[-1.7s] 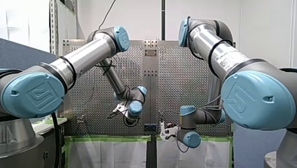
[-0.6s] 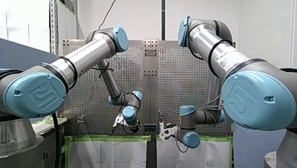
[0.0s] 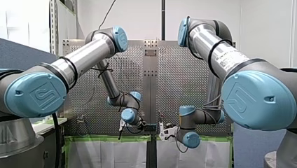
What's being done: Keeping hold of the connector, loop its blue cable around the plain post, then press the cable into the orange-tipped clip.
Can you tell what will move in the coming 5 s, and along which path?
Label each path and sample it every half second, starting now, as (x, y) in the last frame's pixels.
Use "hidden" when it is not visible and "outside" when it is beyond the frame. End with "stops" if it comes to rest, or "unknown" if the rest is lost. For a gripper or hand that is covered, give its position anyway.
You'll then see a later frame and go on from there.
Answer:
blue cable with connector: (160, 127) (160, 127) (160, 127) (160, 127) (161, 126) (161, 119) (162, 116) (163, 115) stops
robot's left gripper: (143, 127) (145, 124) (143, 126) (144, 125) (143, 118) (143, 117) (146, 114) (148, 112) (150, 111) (151, 113) (152, 112)
robot's right gripper: (170, 128) (170, 128) (170, 129) (171, 128) (174, 127) (176, 119) (181, 114) (184, 114) (186, 113) (188, 115) (190, 115)

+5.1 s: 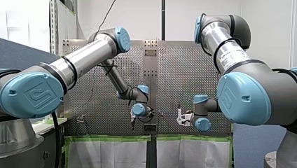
robot's left gripper: (152, 114) (150, 114) (150, 114) (150, 114) (150, 118) (152, 113) (154, 114) (159, 113) stops

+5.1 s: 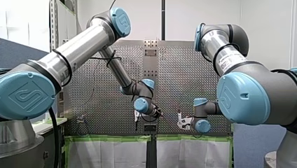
robot's left gripper: (159, 114) (159, 114) (154, 122) (152, 124) (150, 126) (146, 128) (143, 124) (143, 121) (145, 121) (143, 121) (142, 120)
robot's right gripper: (189, 120) (189, 121) (189, 117) (189, 108) (185, 112) (183, 115) (182, 123) (182, 129) (179, 129) (177, 129) (175, 128)

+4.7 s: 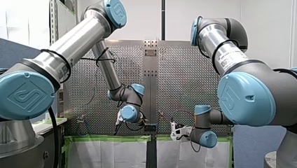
robot's left gripper: (143, 121) (142, 120) (143, 122) (148, 124) (147, 123) (145, 123) (149, 123) (149, 122) (149, 121) (149, 118) (148, 114)

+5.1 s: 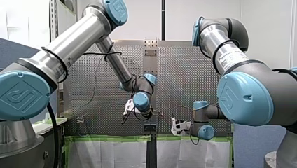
robot's left gripper: (149, 114) (153, 97) (144, 88) (142, 93) (140, 97) (140, 101) (140, 104) (138, 106) (143, 106) (140, 109) (140, 115)
robot's right gripper: (176, 124) (175, 125) (175, 125) (174, 125) (174, 125) (173, 125) (173, 125) (172, 125) stops

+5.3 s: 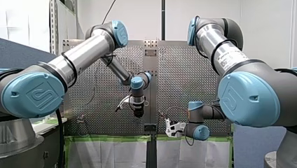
robot's left gripper: (140, 119) (142, 123) (141, 134) (139, 138) (138, 145) (138, 146) (137, 147) (138, 146) (139, 147) (139, 145) (140, 136)

